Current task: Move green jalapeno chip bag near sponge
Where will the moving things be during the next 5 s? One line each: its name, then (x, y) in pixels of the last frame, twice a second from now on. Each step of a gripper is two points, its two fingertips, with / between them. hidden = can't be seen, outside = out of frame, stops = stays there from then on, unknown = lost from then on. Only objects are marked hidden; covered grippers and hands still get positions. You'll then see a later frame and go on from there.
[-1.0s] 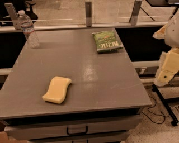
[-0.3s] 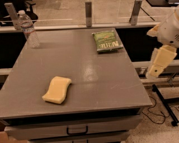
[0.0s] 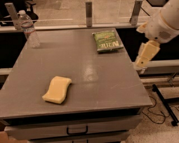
green jalapeno chip bag: (107, 42) (107, 42) (107, 42) (107, 41) (106, 41) (105, 39) (105, 35) (103, 33) (100, 35) (88, 40) (81, 43)
robot gripper: (136, 68)/(137, 30) (120, 59)/(124, 28) (107, 54)/(115, 30) (103, 53)/(112, 32) (102, 49)/(109, 36) (103, 42)/(106, 37) (103, 35)/(104, 32) (101, 31)/(103, 29) (98, 34)/(99, 31) (87, 39)/(89, 35) (81, 42)/(83, 38)

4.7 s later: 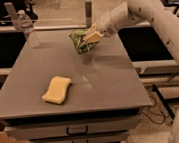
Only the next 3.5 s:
green jalapeno chip bag: (84, 42) (80, 44) (77, 50) (74, 58) (70, 66) (71, 67) (72, 68) (73, 69)
robot gripper: (83, 40)/(85, 37) (80, 42)/(81, 38) (77, 49)/(78, 44) (75, 58)/(76, 53) (74, 66)/(73, 61) (83, 67)/(74, 50) (92, 69)/(76, 40) (98, 70)/(77, 32)

